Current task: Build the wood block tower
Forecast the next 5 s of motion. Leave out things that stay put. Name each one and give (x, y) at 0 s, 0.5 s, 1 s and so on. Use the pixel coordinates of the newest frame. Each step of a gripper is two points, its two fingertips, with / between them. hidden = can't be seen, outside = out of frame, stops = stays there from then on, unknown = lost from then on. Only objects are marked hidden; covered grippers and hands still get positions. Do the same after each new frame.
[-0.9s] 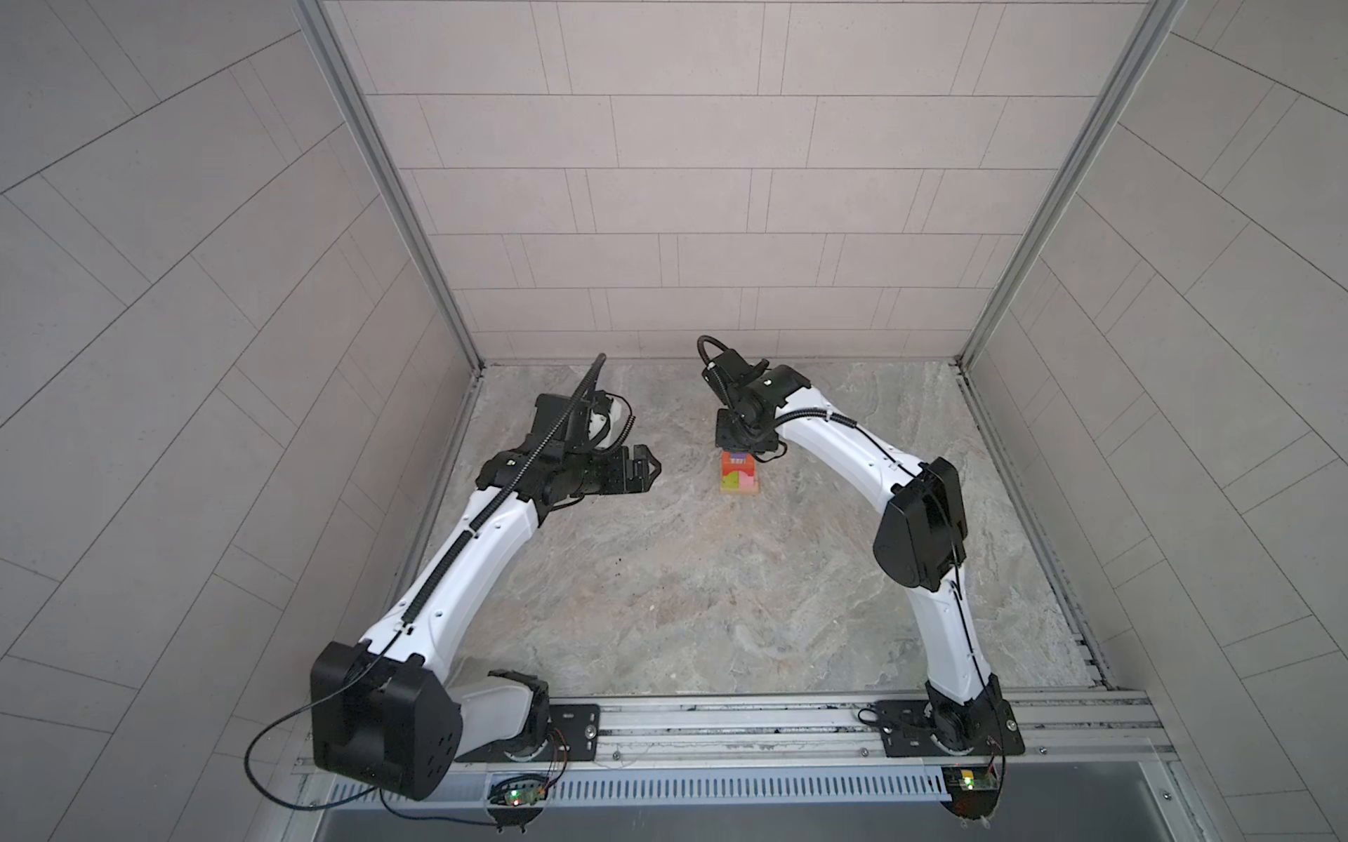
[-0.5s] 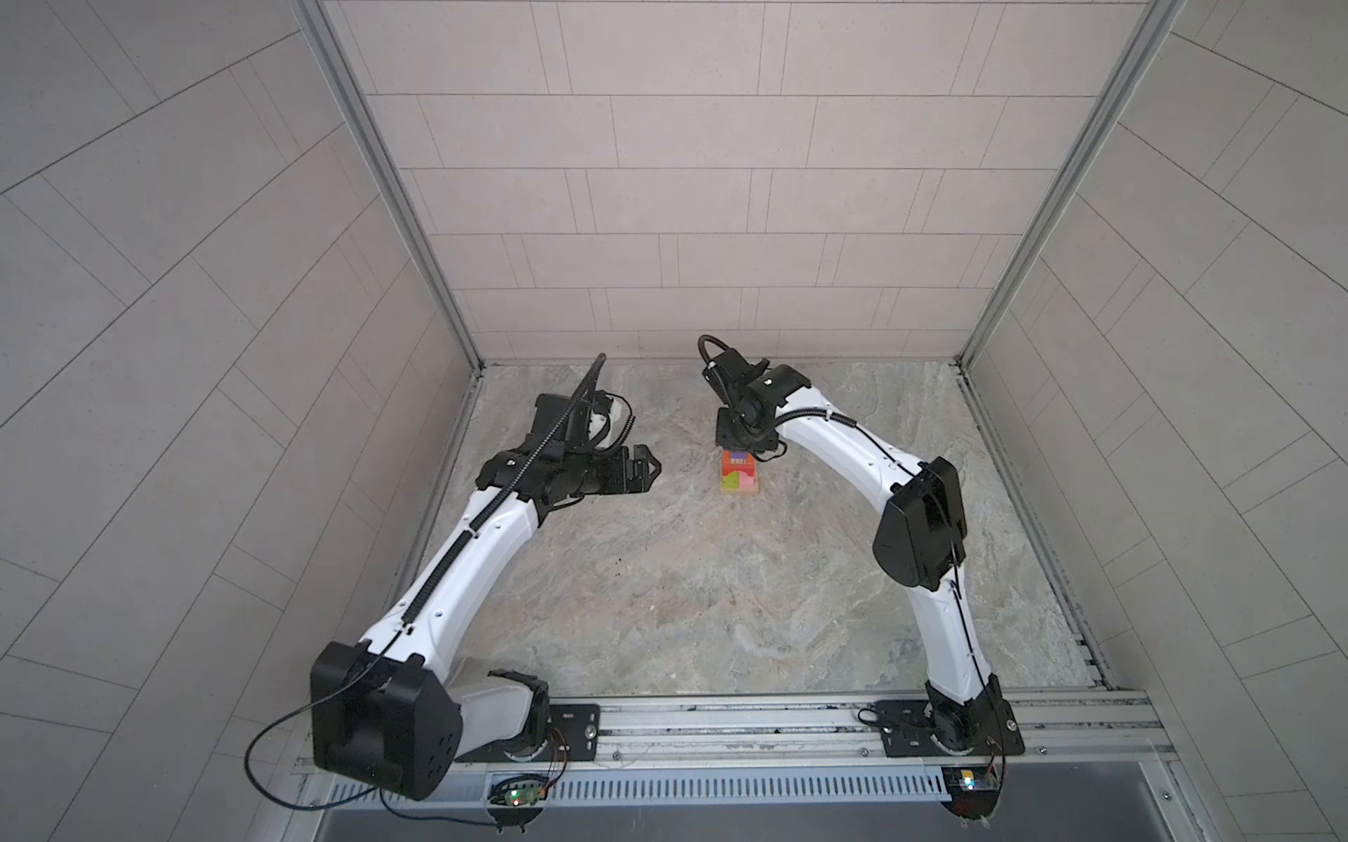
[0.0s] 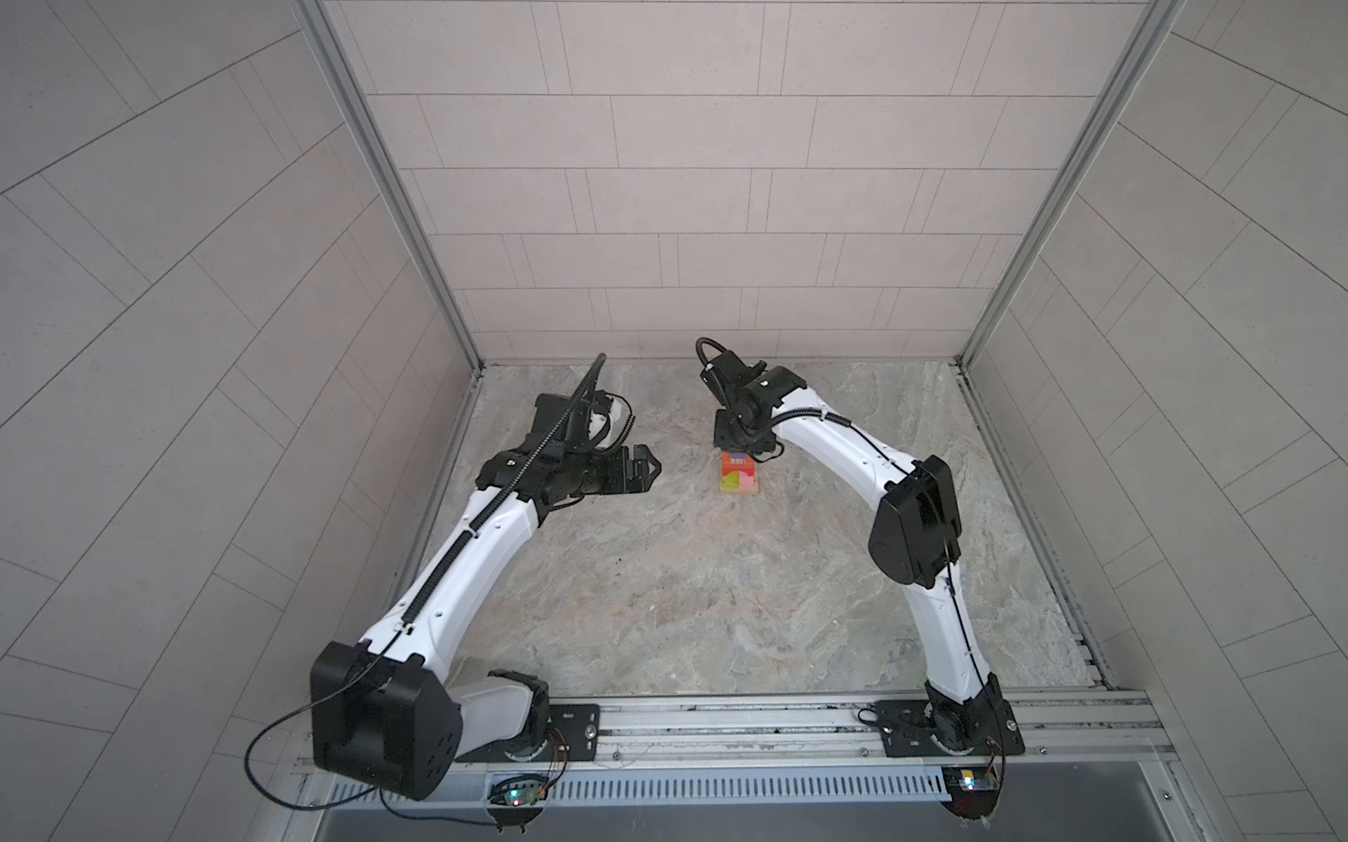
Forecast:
right gripper: (727, 448)/(748, 448) (727, 442)/(748, 442) (727, 440)/(748, 440) (729, 442)/(750, 442) (729, 444)/(750, 444) (729, 444)/(750, 444) (727, 446)/(750, 446) (727, 446)/(750, 446) (727, 446)/(750, 446) (718, 446)/(758, 446) (758, 448)/(802, 446)

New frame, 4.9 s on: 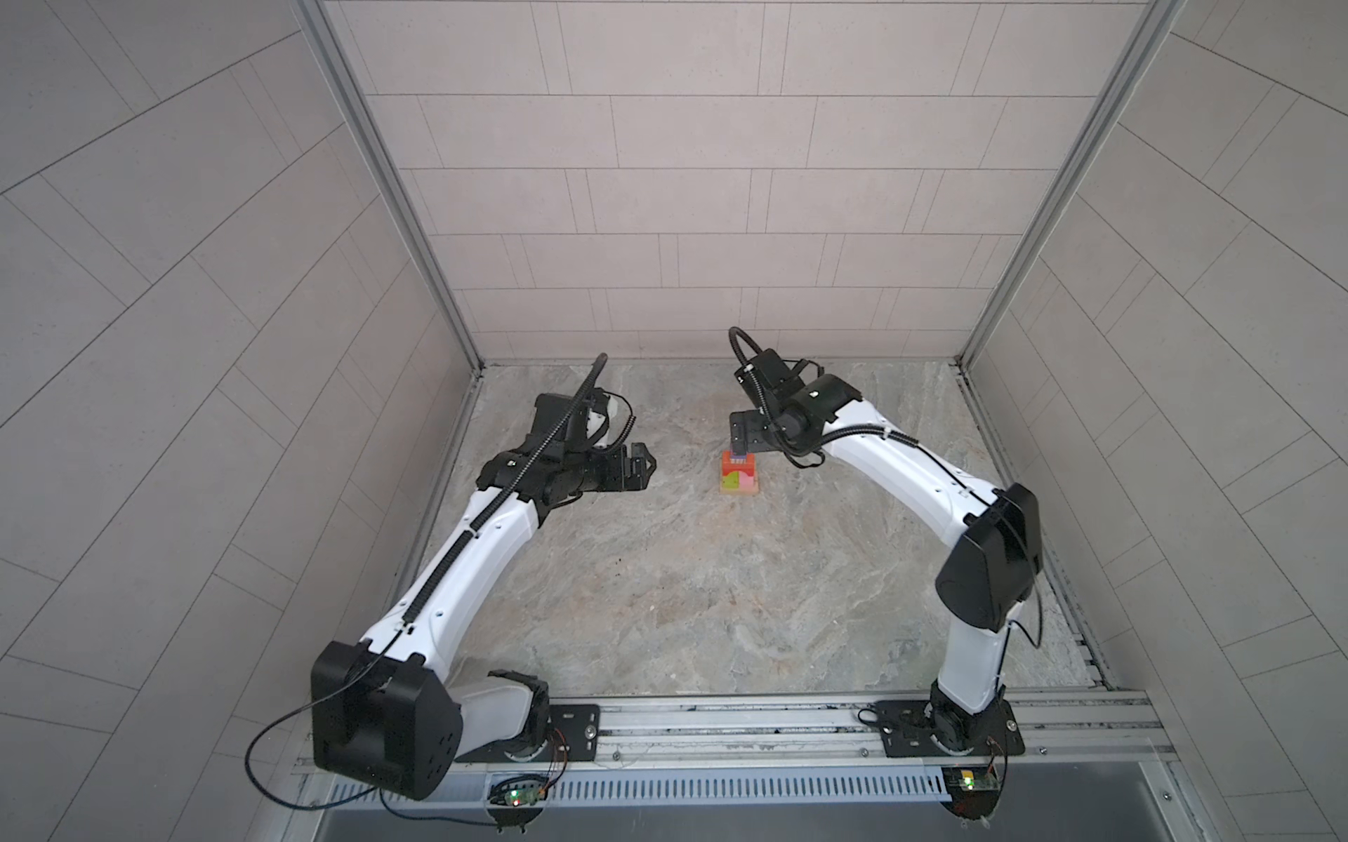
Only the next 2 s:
left gripper: (651, 476)/(647, 455) (623, 484)/(617, 463) (596, 486)/(560, 477) (582, 479)/(530, 476) (582, 476)/(527, 473)
right gripper: (735, 446)/(777, 444) (851, 453)/(901, 453) (870, 471)/(938, 474) (877, 478)/(950, 485) (877, 474)/(949, 484)

